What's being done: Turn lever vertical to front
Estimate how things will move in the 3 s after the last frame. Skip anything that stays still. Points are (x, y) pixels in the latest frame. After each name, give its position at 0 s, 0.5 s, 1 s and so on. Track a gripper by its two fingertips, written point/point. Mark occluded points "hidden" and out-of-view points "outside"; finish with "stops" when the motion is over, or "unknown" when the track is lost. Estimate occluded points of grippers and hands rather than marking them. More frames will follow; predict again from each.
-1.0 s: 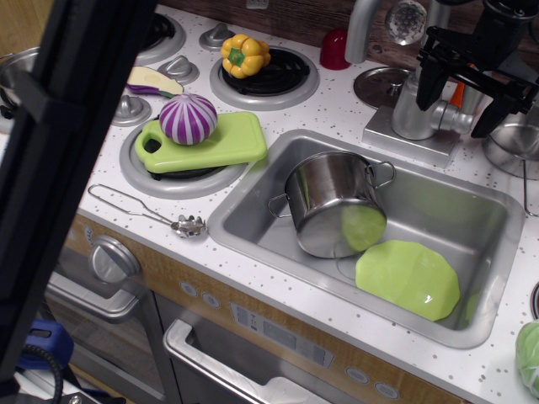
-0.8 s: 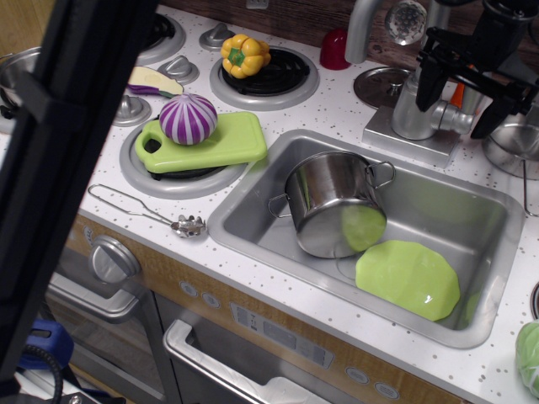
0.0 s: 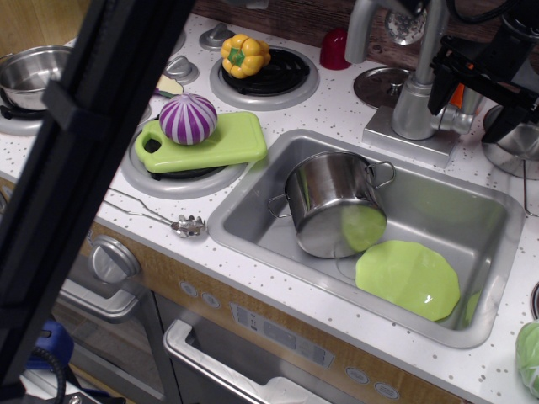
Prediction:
grey faucet lever: (467, 101) (467, 101) (467, 101) (466, 105) (457, 123) (456, 131) (456, 133)
black robot gripper: (434, 113)/(487, 141) (448, 86)/(494, 112) (460, 73)/(494, 93) (461, 85)/(490, 101) (443, 122)/(472, 135) (441, 137)/(468, 149) (439, 137)/(478, 153)

